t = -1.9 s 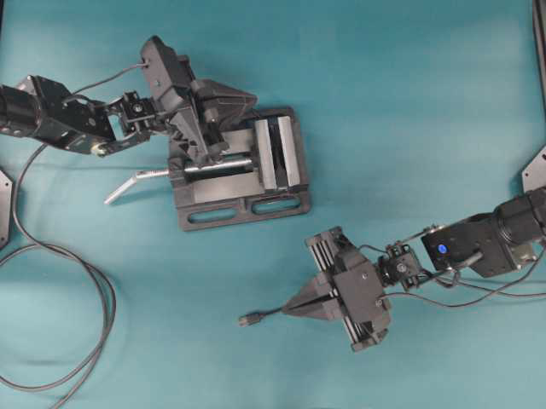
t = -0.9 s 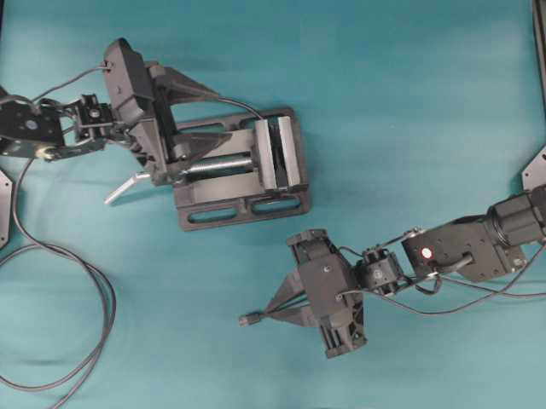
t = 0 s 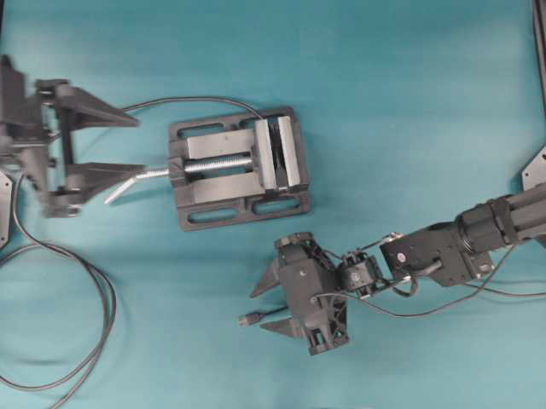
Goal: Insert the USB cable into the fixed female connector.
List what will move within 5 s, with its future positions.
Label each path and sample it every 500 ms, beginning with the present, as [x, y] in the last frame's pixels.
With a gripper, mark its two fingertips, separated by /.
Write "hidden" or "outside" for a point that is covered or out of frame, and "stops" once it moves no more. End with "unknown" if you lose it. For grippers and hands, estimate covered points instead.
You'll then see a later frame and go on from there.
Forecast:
black USB cable plug: [251, 319] [251, 319] [250, 317] [248, 316] [245, 322] [246, 321] [249, 316] [247, 299] [256, 278] [273, 251] [290, 237]
robot's left gripper: [139, 116]/[148, 174] [80, 127]/[83, 189] [76, 142]/[74, 206] [76, 142]/[74, 206] [76, 142]/[74, 206] [76, 143]/[74, 206] [76, 145]/[74, 207] [77, 148]/[75, 209] stops
robot's right gripper: [263, 335]/[251, 297] [262, 337]/[251, 303] [260, 337]/[251, 309] [261, 335]/[255, 319] [254, 341]/[249, 325] [259, 339]/[254, 323] [254, 329]/[251, 313] [248, 310]/[249, 294] [260, 289]/[265, 273] [270, 258]/[281, 246] [291, 243]/[305, 235]

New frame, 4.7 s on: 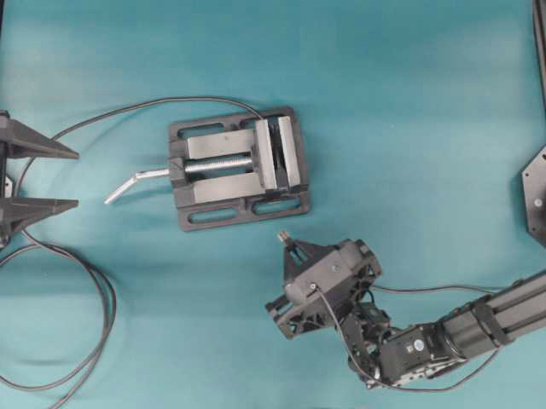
black USB cable plug: [288, 241] [291, 234] [294, 227] [295, 224] [295, 223] [293, 223] [290, 221] [286, 214] [285, 205] [285, 198] [284, 195]
robot's left gripper: [77, 149]/[75, 210] [77, 151]/[75, 210] [75, 157]/[74, 215] [74, 153]/[74, 209] [71, 145]/[76, 198] stops
robot's right gripper: [286, 248]/[299, 239] [291, 241]/[306, 234] [295, 233]/[310, 227] [292, 211]/[308, 206] [283, 221]/[298, 217] [293, 228]/[309, 226] [284, 226]/[301, 223] [283, 219]/[299, 217] [282, 212]/[299, 210] [282, 206]/[298, 204] [282, 203]/[298, 201]

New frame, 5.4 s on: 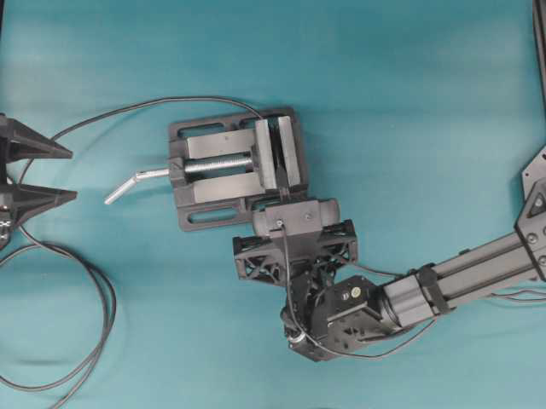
black USB cable plug: [284, 193] [284, 192] [283, 190] [282, 185] [282, 181] stops
robot's right gripper: [282, 201]/[298, 199] [282, 198]/[298, 196] [282, 196]/[298, 193] [280, 191]/[296, 189] [282, 187]/[298, 184] [284, 180]/[299, 178] [285, 178]/[300, 176] [285, 178]/[300, 176] [284, 179]/[300, 177] [280, 179]/[306, 176] [276, 194]/[302, 190]

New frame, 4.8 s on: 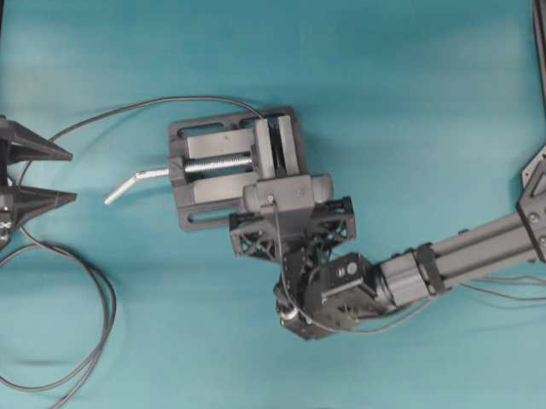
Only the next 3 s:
robot's left gripper: [71, 152]/[76, 202] [70, 152]/[76, 202] [70, 152]/[76, 202] [70, 152]/[76, 201] [68, 142]/[77, 191] stops
robot's right gripper: [278, 181]/[304, 178] [274, 206]/[300, 201] [273, 217]/[301, 209] [277, 214]/[322, 197] [292, 208]/[334, 184] [325, 195]/[363, 164] [387, 167]/[419, 131]

